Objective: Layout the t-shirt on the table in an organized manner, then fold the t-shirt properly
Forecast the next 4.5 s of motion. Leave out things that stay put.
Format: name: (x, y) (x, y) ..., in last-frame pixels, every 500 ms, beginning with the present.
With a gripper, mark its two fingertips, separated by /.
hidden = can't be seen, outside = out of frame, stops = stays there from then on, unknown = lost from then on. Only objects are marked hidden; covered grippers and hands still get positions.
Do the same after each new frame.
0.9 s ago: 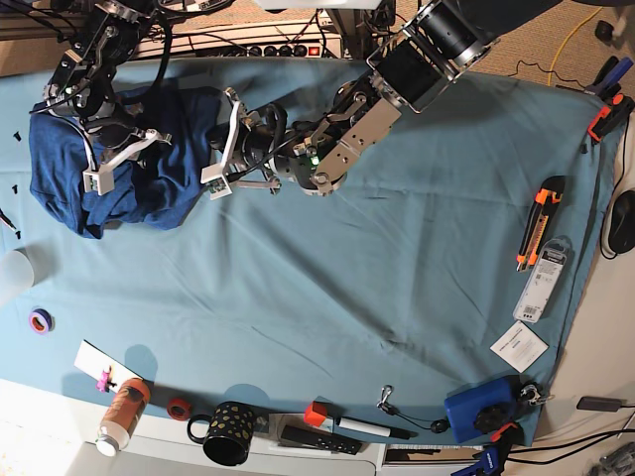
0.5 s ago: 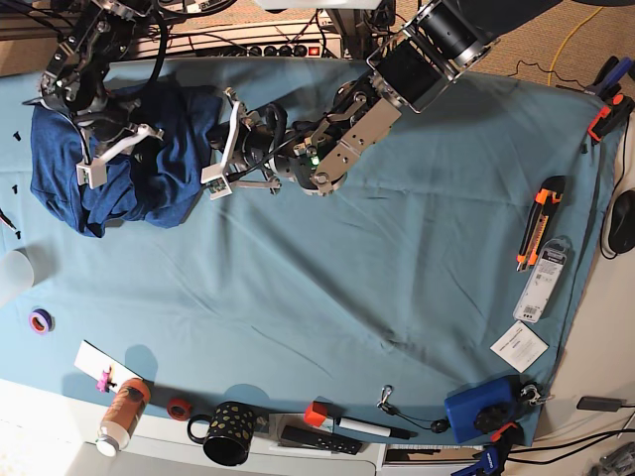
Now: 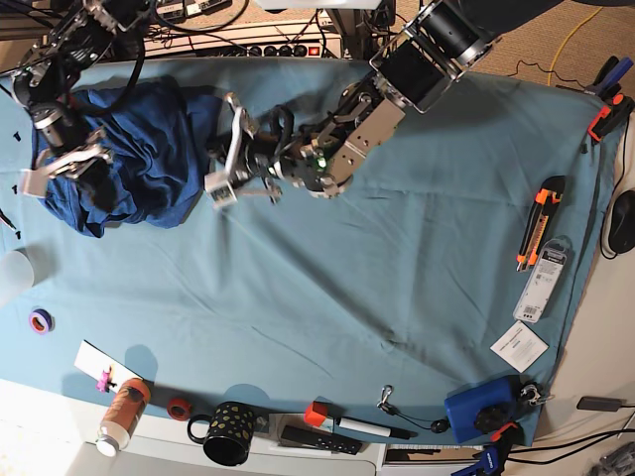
robot's left gripper: (207, 156)/(207, 155) (322, 308)/(322, 308) (476, 295)/(475, 295) (514, 159)/(513, 159) (512, 26)/(511, 26) outside outside (446, 43)/(446, 43) (417, 42)/(417, 42) (405, 50)/(404, 50)
robot's right gripper: (120, 202)/(119, 202) (39, 228)/(39, 228) outside (33, 112)/(32, 111) (51, 41)/(51, 41) outside outside (231, 1)/(231, 1) (244, 6)/(243, 6) (245, 8)/(245, 8)

